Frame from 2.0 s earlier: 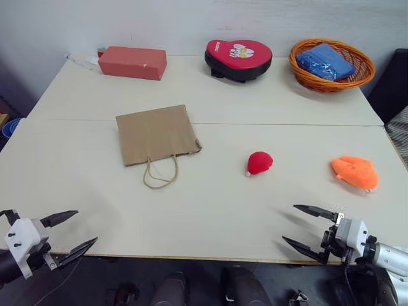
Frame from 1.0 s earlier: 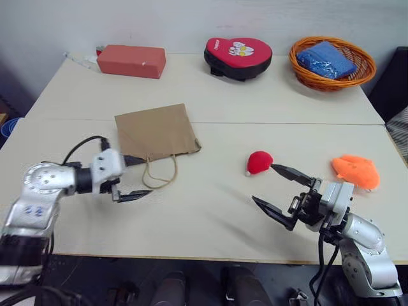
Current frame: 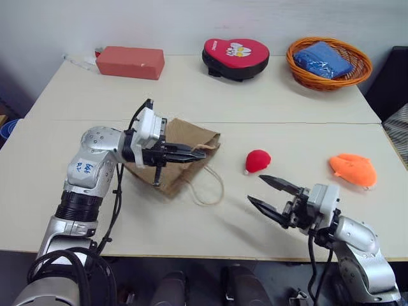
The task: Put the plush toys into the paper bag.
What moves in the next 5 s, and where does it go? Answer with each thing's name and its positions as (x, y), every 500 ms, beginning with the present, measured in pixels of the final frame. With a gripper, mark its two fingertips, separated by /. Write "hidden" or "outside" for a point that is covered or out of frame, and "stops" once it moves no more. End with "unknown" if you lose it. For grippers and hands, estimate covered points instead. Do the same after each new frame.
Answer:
brown paper bag: (174, 157) (191, 169) (192, 167) (193, 164) (194, 167) (197, 168) (198, 171) (198, 171) (197, 170) (195, 171) (191, 173)
orange plush toy: (356, 172) (356, 172) (356, 172) (356, 172) (356, 172) (356, 170) (355, 163) (344, 163) (283, 163) (229, 175) (204, 177)
left gripper: (206, 154)/(206, 156) (218, 149)/(218, 152) (209, 128)/(210, 131) (196, 101)/(197, 105) (208, 121)/(209, 125) (215, 130)/(216, 133) (222, 137)/(223, 140) (222, 137)/(222, 140) (217, 133)/(217, 136) (217, 132)/(217, 136) (218, 127)/(218, 131)
right gripper: (258, 176)/(247, 196) (217, 168)/(217, 171) (212, 172)/(212, 175) (212, 175)/(212, 178) (269, 176)/(255, 186) (364, 189)/(333, 203) (365, 165)/(340, 180) (339, 157)/(331, 164) (280, 159)/(279, 163) (224, 174)/(226, 176) (197, 174)/(200, 180)

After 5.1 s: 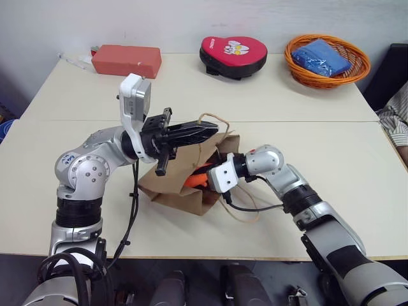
brown paper bag: (190, 173) (191, 173) (192, 174) (192, 176) (192, 177) (194, 177) (190, 177) (182, 173) (178, 173) stops
orange plush toy: (200, 177) (198, 179) (196, 181) (195, 182) (195, 182) (198, 182) (194, 181) (189, 178) (187, 178) stops
red plush toy: (259, 163) (259, 163) (259, 163) (259, 163) (261, 162) (264, 160) (226, 165) (209, 162) (202, 162) stops
left gripper: (219, 126)/(219, 129) (214, 136)/(214, 139) (210, 145)/(210, 148) (209, 152)/(209, 155) (209, 153)/(209, 157) (210, 145)/(210, 148) (213, 143)/(213, 146) (215, 143)/(215, 147) (215, 143)/(215, 146) (213, 143)/(213, 146) (211, 143)/(211, 147)
right gripper: (193, 173)/(196, 180) (221, 160)/(223, 188) (278, 165)/(272, 196) (310, 169)/(295, 194) (274, 150)/(266, 173) (265, 158)/(265, 166) (223, 162)/(223, 170) (206, 156)/(204, 169) (213, 153)/(203, 177) (216, 173)/(211, 187) (220, 192)/(219, 196)

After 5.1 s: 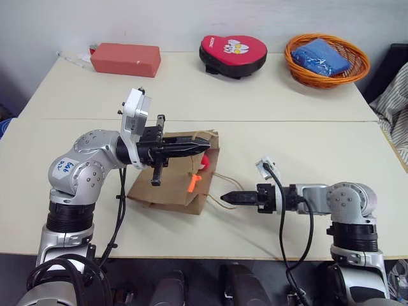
brown paper bag: (177, 173) (187, 169) (225, 153) (229, 150) (235, 152) (233, 150) (229, 147) (229, 148) (224, 174) (226, 179) (228, 177)
orange plush toy: (185, 178) (194, 175) (224, 162) (226, 159) (235, 162) (232, 160) (224, 157) (224, 155) (215, 174) (217, 178) (219, 177)
red plush toy: (200, 162) (207, 157) (231, 138) (235, 136) (245, 140) (242, 138) (236, 137) (238, 138) (237, 170) (239, 177) (241, 175)
left gripper: (210, 143)/(210, 147) (213, 138)/(213, 141) (214, 113)/(215, 117) (203, 107)/(205, 116) (183, 121)/(195, 147) (188, 148)/(207, 175) (204, 153)/(227, 177) (211, 158)/(221, 170) (193, 165)/(195, 170) (183, 160)/(184, 170) (178, 154)/(180, 170)
right gripper: (221, 196)/(221, 198) (233, 180)/(233, 182) (272, 122)/(272, 125) (263, 131)/(262, 135) (277, 165)/(274, 176) (257, 187)/(254, 196) (219, 183)/(219, 186) (224, 188)/(224, 190) (276, 191)/(276, 193) (299, 190)/(299, 193) (307, 189)/(307, 192)

